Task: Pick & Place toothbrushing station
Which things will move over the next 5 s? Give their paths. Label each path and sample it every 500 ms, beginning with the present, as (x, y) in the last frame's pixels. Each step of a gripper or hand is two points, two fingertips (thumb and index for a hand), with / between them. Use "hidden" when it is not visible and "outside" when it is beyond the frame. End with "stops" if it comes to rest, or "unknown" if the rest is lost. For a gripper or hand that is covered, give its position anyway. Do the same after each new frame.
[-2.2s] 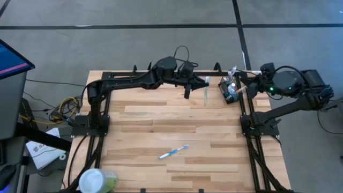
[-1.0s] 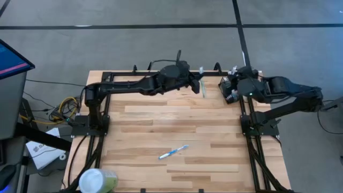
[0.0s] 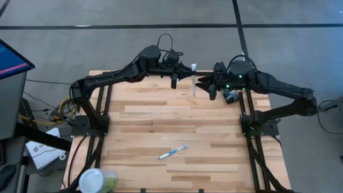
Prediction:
pale green toothbrush: (194, 80) (195, 84) (195, 85) (195, 86) (196, 86) (197, 83) (221, 66) (241, 67) (243, 71) (244, 75) (236, 63)
hand on the right: outside outside outside outside outside outside outside outside outside (47, 8)/(44, 11) (83, 19)/(81, 22)
robot's left gripper: (196, 73)/(196, 73) (197, 77)/(197, 78) (197, 78)/(197, 78) (198, 78)/(198, 78) (198, 78)/(198, 78) (197, 75)/(197, 77) (187, 59)/(189, 65) (184, 64)/(187, 69) (183, 72)/(186, 76) stops
robot's right gripper: (196, 83)/(198, 79) (191, 87)/(194, 79) (189, 85)/(192, 80) (189, 84)/(191, 81) (190, 82)/(191, 82) (193, 78)/(193, 77) (217, 61)/(217, 60) (240, 62)/(241, 62) (246, 67)/(247, 67) (243, 67)/(244, 67) (231, 57)/(232, 57)

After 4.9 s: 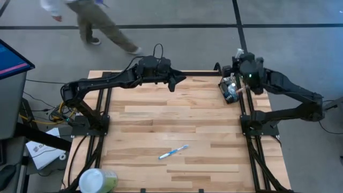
pale green toothbrush: (236, 63) (234, 64) (235, 68) (234, 70) (233, 73) (232, 73) (232, 72) (232, 71) (233, 73) (232, 76) (231, 78)
hand on the right: (62, 18)/(60, 21) (169, 22)/(167, 25) (221, 38)/(219, 42) outside outside outside outside outside outside outside outside
robot's right gripper: (234, 57)/(235, 57) (232, 55)/(232, 55) (233, 59)/(234, 59) (233, 62)/(233, 62) (233, 64)/(233, 64) (231, 66)/(231, 66) (229, 64)/(229, 64) (232, 63)/(232, 63) (232, 65)/(233, 65) (231, 69)/(231, 69) (230, 68)/(232, 69)

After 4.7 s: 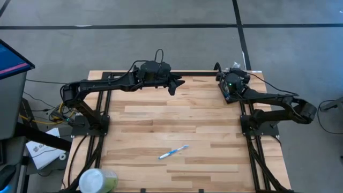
robot's left gripper: (182, 77)/(185, 81) (182, 77)/(185, 81) (182, 77)/(185, 81) (182, 77)/(185, 81) (183, 78)/(185, 81) (184, 89)/(185, 93) (185, 107)/(185, 107) (182, 126)/(182, 126) (174, 140)/(174, 140) (169, 151)/(169, 151) (170, 148)/(171, 153)
robot's right gripper: (231, 69)/(231, 69) (229, 69)/(232, 69) (228, 65)/(234, 65) (235, 60)/(241, 61) (237, 51)/(238, 51) (234, 58)/(234, 58) (227, 70)/(227, 70) (220, 82)/(220, 82) (219, 90)/(219, 90) (219, 93)/(219, 93) (219, 94)/(219, 93)

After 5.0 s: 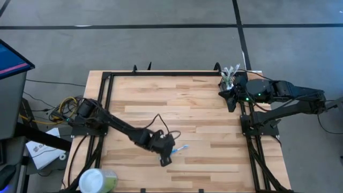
blue and white toothbrush: (173, 152) (173, 152) (173, 152) (173, 151) (173, 150) (174, 149) (175, 148) (176, 148) (180, 143) (188, 133) (191, 118)
robot's left gripper: (170, 148)/(171, 153) (172, 151)/(173, 156) (172, 150)/(173, 155) (169, 150)/(170, 155) (169, 151)/(170, 151) (172, 147)/(172, 147) (173, 147)/(173, 147) (174, 148)/(174, 148) (177, 145)/(177, 145) (185, 134)/(185, 134) (189, 122)/(189, 122)

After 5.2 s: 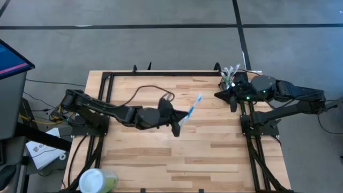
blue and white toothbrush: (191, 110) (192, 103) (193, 96) (194, 93) (194, 93) (194, 94) (199, 90) (214, 87) (229, 88) (234, 89) (237, 89)
robot's left gripper: (188, 113)/(188, 113) (189, 98)/(189, 98) (191, 96)/(191, 96) (191, 97)/(191, 97) (191, 97)/(191, 97) (191, 97)/(191, 97) (186, 90)/(189, 94) (185, 91)/(189, 95) (185, 91)/(189, 95) (186, 92)/(189, 96) (186, 94)/(189, 98)
robot's right gripper: (215, 95)/(215, 95) (214, 90)/(213, 88) (201, 93)/(200, 88) (195, 92)/(194, 88) (194, 88)/(194, 86) (194, 85)/(194, 85) (198, 82)/(198, 81) (215, 79)/(215, 79) (232, 81)/(232, 81) (237, 83)/(237, 83) (240, 82)/(241, 82)

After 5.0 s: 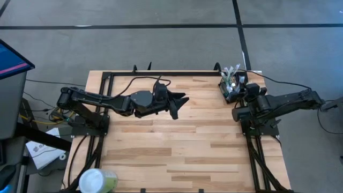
blue and white toothbrush: (237, 89) (237, 88) (238, 87) (236, 88) (234, 90) (233, 91) (231, 92) (230, 93) (230, 92) (229, 91) hidden
robot's left gripper: (186, 94)/(189, 98) (186, 97)/(189, 100) (186, 98)/(189, 101) (187, 100)/(189, 104) stops
robot's right gripper: (240, 82)/(241, 82) (241, 81)/(241, 81) (242, 80)/(242, 80) (237, 82)/(238, 82) (239, 86)/(239, 86) (238, 88)/(238, 88) (237, 88)/(238, 88) (236, 90)/(238, 90) (231, 92)/(238, 92) (232, 87)/(240, 88) (225, 81)/(234, 79)

